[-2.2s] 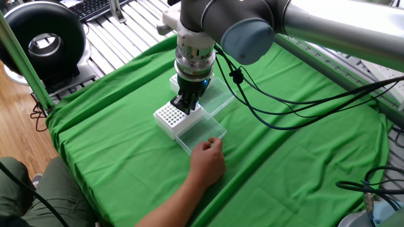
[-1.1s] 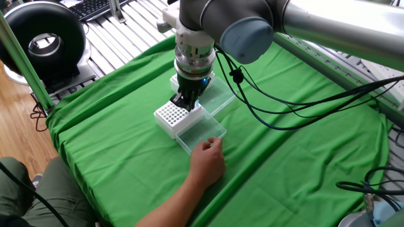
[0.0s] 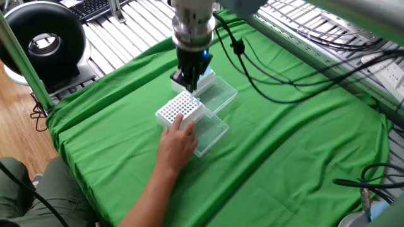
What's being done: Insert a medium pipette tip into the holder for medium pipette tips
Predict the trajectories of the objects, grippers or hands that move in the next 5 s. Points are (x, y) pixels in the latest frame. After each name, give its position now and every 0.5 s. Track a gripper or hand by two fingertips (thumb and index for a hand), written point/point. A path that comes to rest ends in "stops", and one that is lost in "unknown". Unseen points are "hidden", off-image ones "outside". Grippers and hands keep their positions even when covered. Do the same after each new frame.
white tip box with clear lid: (191, 122) (186, 122) (181, 121) (180, 120) stops
blue pipette tip: (192, 97) (191, 84) (190, 73) (189, 72) (188, 74) (189, 76) (189, 76) (193, 77) (194, 77) (195, 80) (195, 82)
blue pipette tip: (198, 101) (193, 101) (188, 100) (187, 100) (187, 100) (185, 100) stops
human hand: (165, 128)/(181, 115) (161, 127)/(175, 114) (157, 125)/(170, 113) (157, 124)/(169, 112) stops
gripper: (190, 91)/(191, 91) (191, 76)/(191, 76) (188, 66)/(188, 66) (186, 65)/(187, 65) (187, 68)/(187, 67) (187, 70)/(188, 70) (188, 72)/(189, 72) (191, 72)/(192, 72) (193, 72)/(193, 72) (192, 77)/(197, 71) (190, 82)/(195, 77)

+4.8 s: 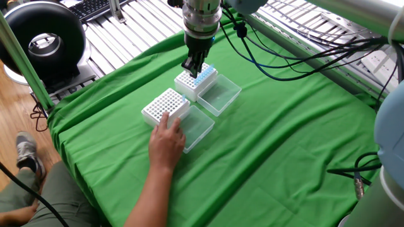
white tip box with clear lid: (177, 119) (178, 118) (179, 117) (180, 117) (180, 116) (178, 115) (178, 115) (179, 116) (176, 116) (169, 116) (165, 116)
blue pipette tip: (184, 98) (184, 97) (185, 97) (186, 96) (185, 97) (185, 97) (185, 97) (187, 93) (187, 86) (187, 80) (187, 75)
human hand: (156, 125)/(167, 112) (158, 125)/(168, 111) (159, 124)/(170, 111) (160, 124)/(170, 110) (160, 124)/(170, 110) (159, 124)/(168, 110) (159, 124)/(167, 110) (160, 125)/(168, 111) (170, 122)/(179, 111) (196, 116)/(205, 109) (205, 112)/(213, 108)
gripper: (192, 78)/(197, 72) (187, 87)/(193, 82) (183, 95)/(189, 89) (181, 96)/(187, 91) (181, 96)/(186, 91) (182, 96)/(185, 93) (184, 95)/(185, 94) (186, 91)/(186, 91) (187, 80)/(187, 80) (186, 72)/(187, 71) (186, 68)/(187, 68)

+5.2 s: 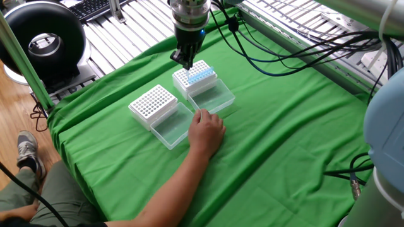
human hand: (198, 112)/(205, 110) (201, 112)/(206, 110) (201, 112)/(206, 110) (199, 112)/(205, 109) (198, 111)/(204, 109) (198, 111)/(204, 109) (138, 134)/(142, 130) (63, 163)/(66, 155) (21, 190)/(25, 182) (3, 212)/(8, 206) (1, 215)/(8, 210)
gripper: (187, 68)/(187, 68) (186, 69)/(187, 68) (185, 69)/(185, 69) (184, 70)/(184, 69) (184, 71)/(184, 71) (184, 73)/(185, 72) (184, 82)/(191, 75) (194, 80)/(200, 73) (207, 71)/(212, 64) (212, 61)/(217, 56) (212, 62)/(217, 57)

